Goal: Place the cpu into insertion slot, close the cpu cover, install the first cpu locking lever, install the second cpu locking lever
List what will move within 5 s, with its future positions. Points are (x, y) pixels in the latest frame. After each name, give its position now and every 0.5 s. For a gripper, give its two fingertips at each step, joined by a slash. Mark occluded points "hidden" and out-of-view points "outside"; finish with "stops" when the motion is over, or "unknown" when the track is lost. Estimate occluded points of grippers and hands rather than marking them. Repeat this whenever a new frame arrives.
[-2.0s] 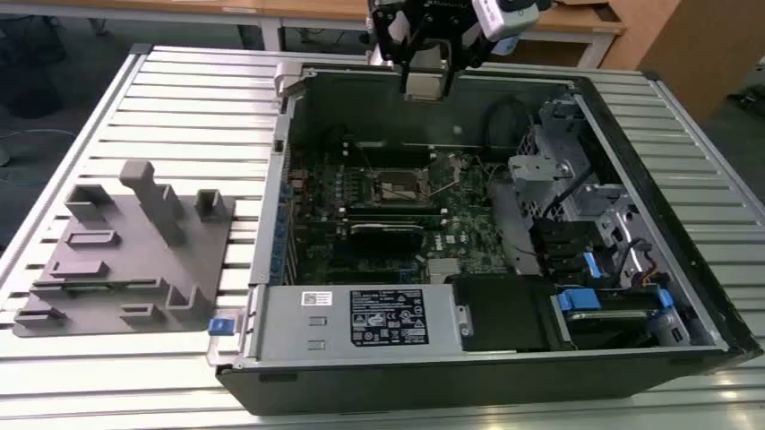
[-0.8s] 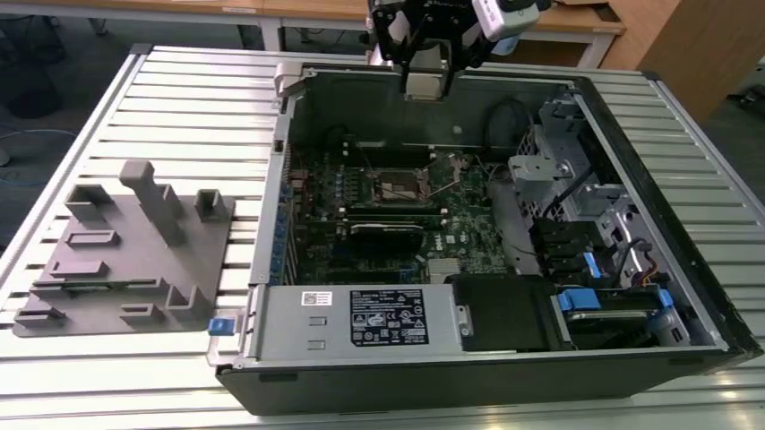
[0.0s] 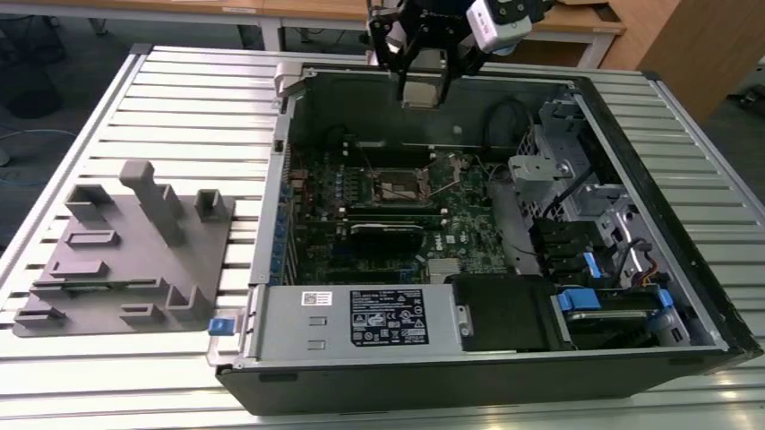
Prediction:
square silver CPU: (420, 96) (417, 101) (416, 104) (416, 106) (415, 107) stops
gripper: (436, 113)/(402, 111) (433, 118)/(399, 117) (431, 123)/(398, 121) (431, 123)/(398, 122) (431, 123)/(398, 122) (431, 126)/(398, 124) stops

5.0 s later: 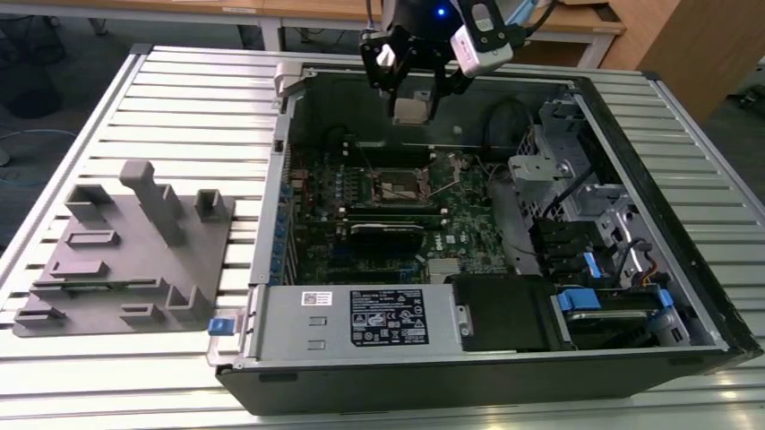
square silver CPU: (411, 111) (409, 112) (406, 112) (404, 112) (402, 112) (400, 112) stops

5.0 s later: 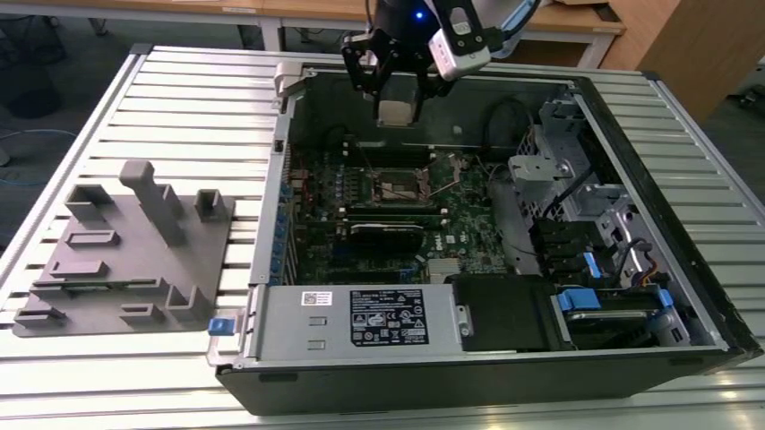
square silver CPU: (394, 113) (393, 115) (392, 116) (392, 120) (392, 124) (395, 129) (397, 133) (397, 138) stops
gripper: (412, 131)/(379, 129) (410, 132)/(377, 130) (409, 132)/(377, 131) (409, 136)/(377, 134) (409, 140)/(377, 139) (408, 145)/(377, 144) (411, 148)/(379, 147) (413, 151)/(382, 150) stops

